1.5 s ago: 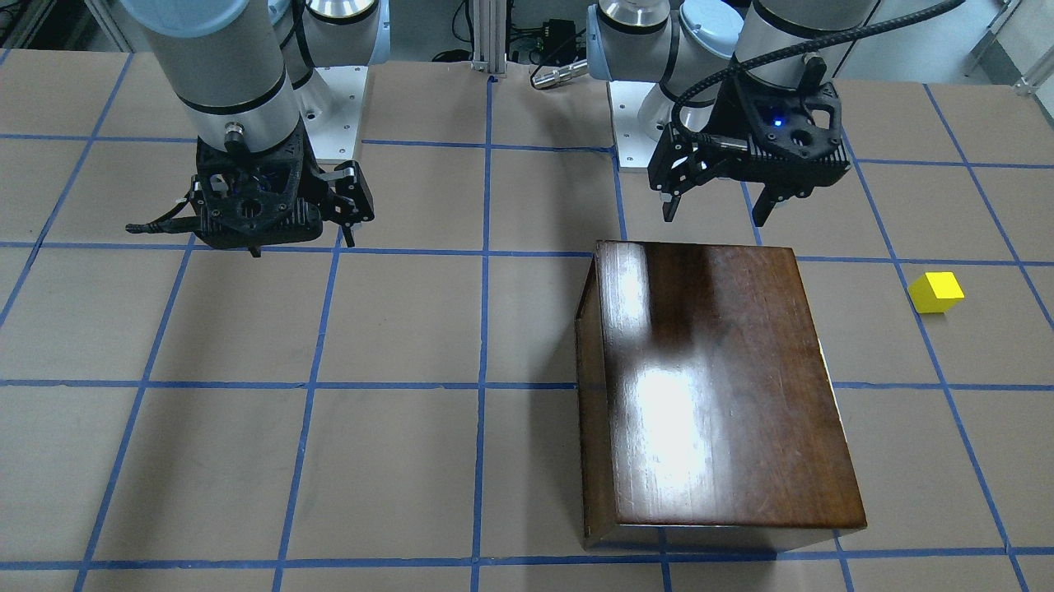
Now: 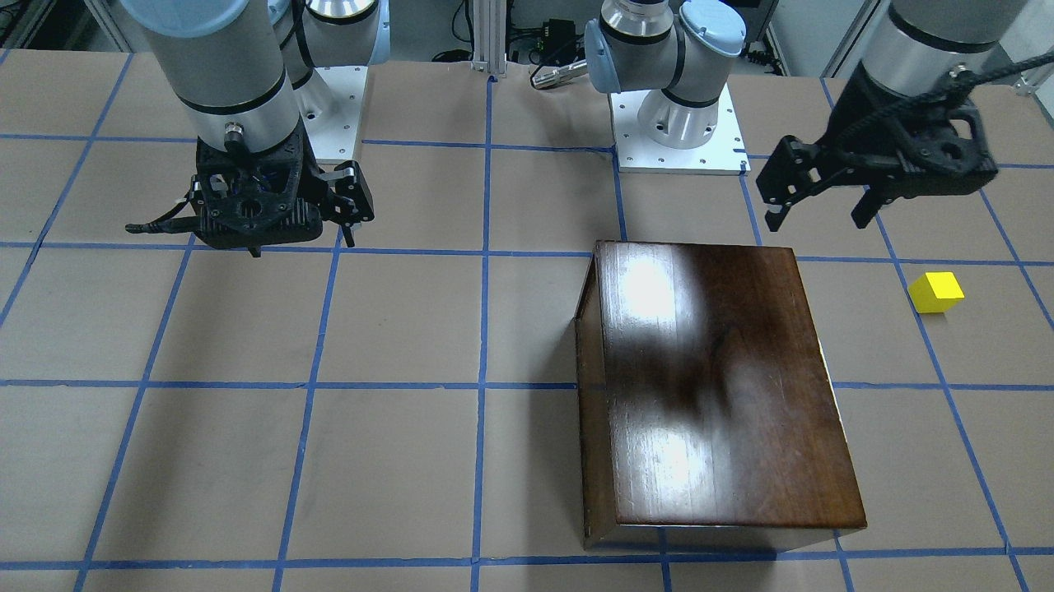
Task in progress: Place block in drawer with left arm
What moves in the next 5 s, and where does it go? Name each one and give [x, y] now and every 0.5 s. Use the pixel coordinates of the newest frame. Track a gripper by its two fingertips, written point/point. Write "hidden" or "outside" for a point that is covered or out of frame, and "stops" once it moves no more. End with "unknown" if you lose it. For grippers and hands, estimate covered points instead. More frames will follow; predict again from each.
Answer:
robot's left gripper: [849, 224]/[770, 226] [968, 208]/[898, 216] [1015, 220]/[946, 220] [1002, 286]/[939, 282] [952, 353]/[901, 343] [896, 376]/[855, 358] [857, 383]/[817, 362] [841, 392]/[803, 372] [837, 396]/[800, 378] [844, 402]/[807, 384] [881, 392]/[846, 379]

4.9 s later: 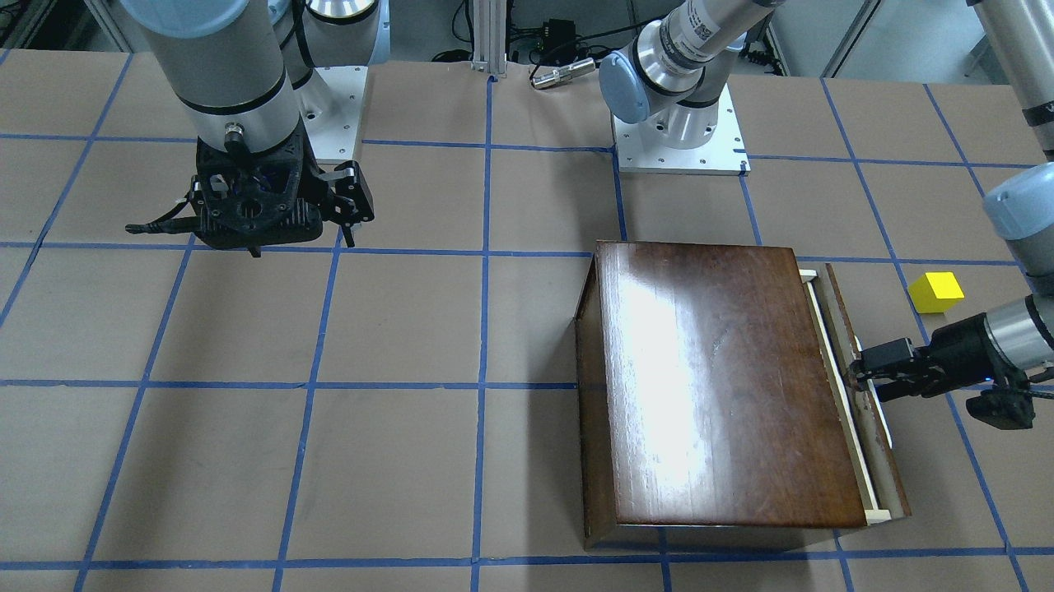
light wooden drawer with dark front: [767, 391] [797, 392] [826, 393] [842, 393] stops
robot's left gripper: [874, 395]/[838, 380] [913, 381]/[878, 371] [952, 363]/[915, 356] [992, 341]/[950, 333] [1048, 250]/[994, 241] [1035, 195]/[972, 186] [929, 190]/[854, 189] [805, 205]/[725, 208] [782, 222]/[701, 225] [785, 219]/[703, 221] [794, 217]/[711, 216]

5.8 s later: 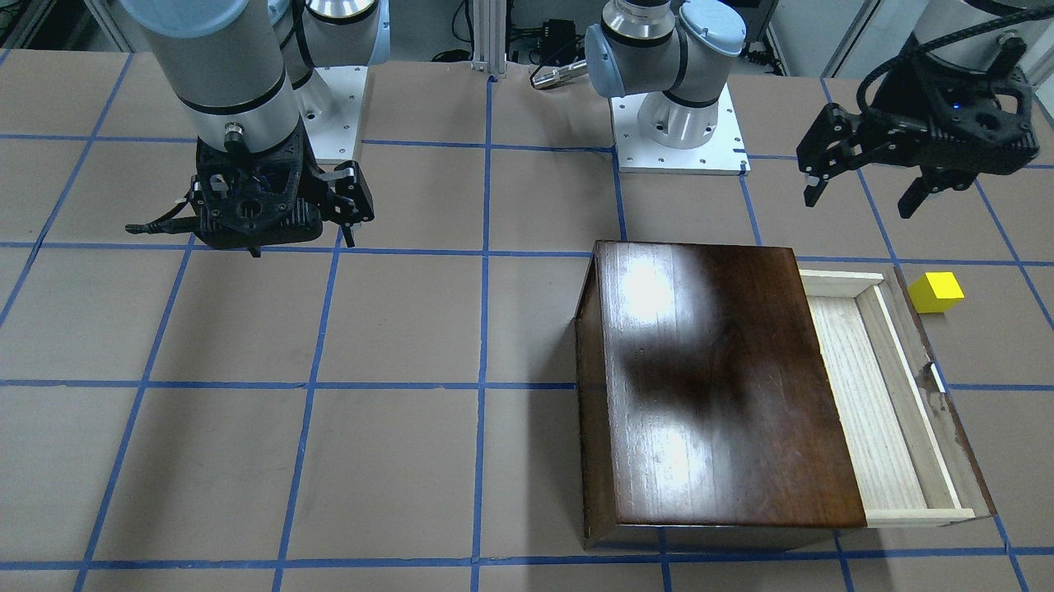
robot's left gripper: [898, 213]/[811, 202] [986, 198]/[902, 181] [1049, 197]/[976, 164] [1042, 230]/[987, 186] [993, 263]/[958, 216] [973, 288]/[949, 241] [960, 300]/[939, 254] [943, 302]/[923, 259] [937, 308]/[918, 265] [932, 312]/[914, 269] [927, 308]/[913, 277]

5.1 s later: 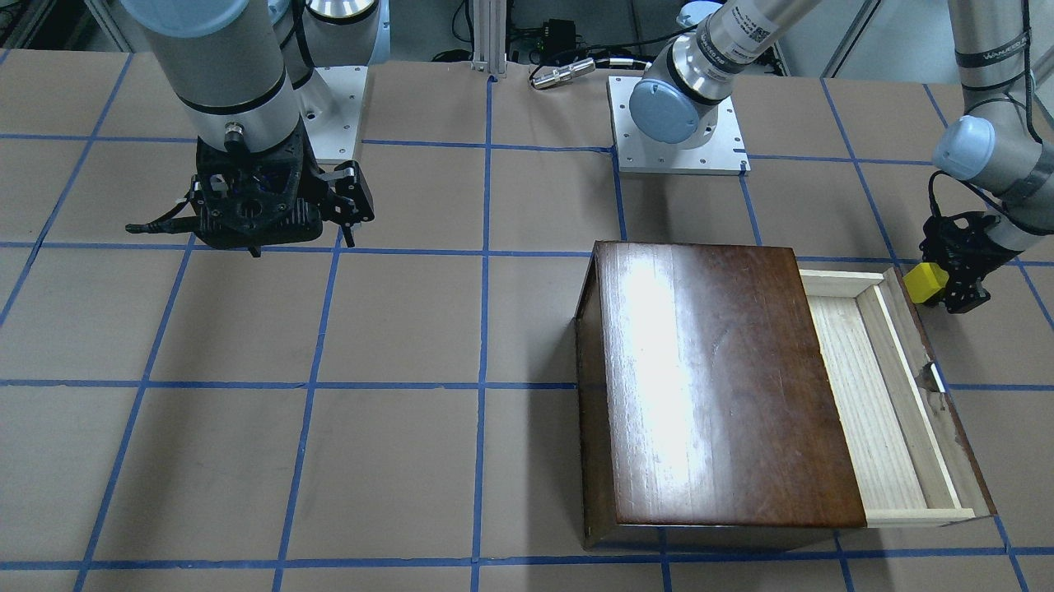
yellow block: [926, 283] [927, 283] [929, 284] [930, 286] [954, 298] [979, 311] [959, 336] [887, 372] [871, 384] [860, 393] [860, 393]
robot's left gripper: [926, 307]/[914, 278] [926, 306]/[915, 279] [927, 307]/[915, 280] [931, 306]/[920, 280] [988, 308]/[973, 280] [1044, 325]/[1026, 291] [962, 367]/[944, 329] [884, 404]/[871, 365] [865, 412]/[853, 373] [893, 369]/[863, 303] [910, 254]/[855, 195]

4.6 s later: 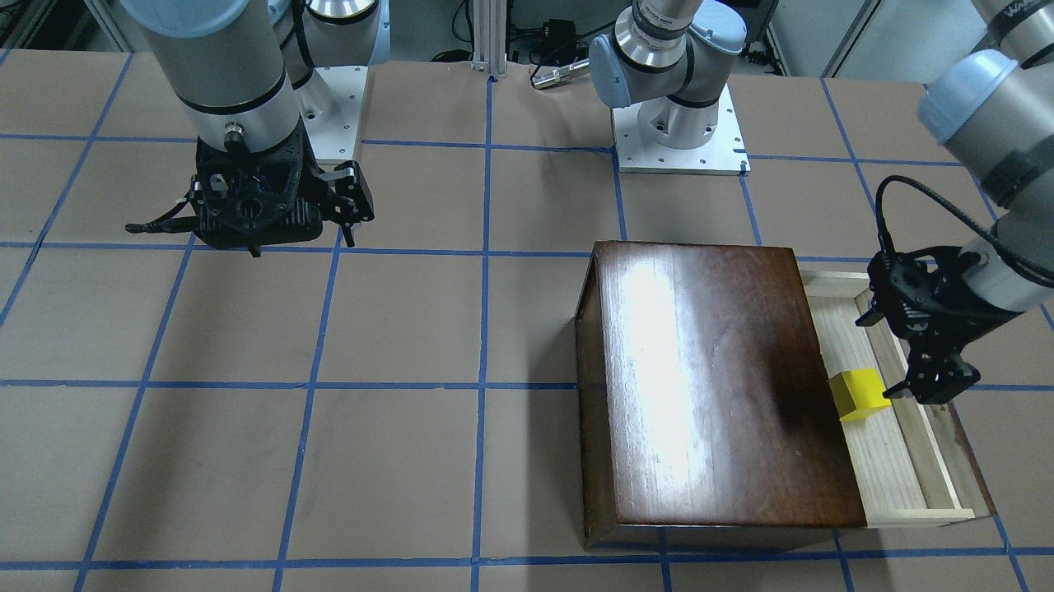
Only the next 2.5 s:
robot's left gripper: [900, 337]/[865, 271] [916, 240]/[850, 186] [884, 237]/[799, 204] [784, 234]/[700, 224] [754, 227]/[672, 227] [752, 225]/[671, 224]

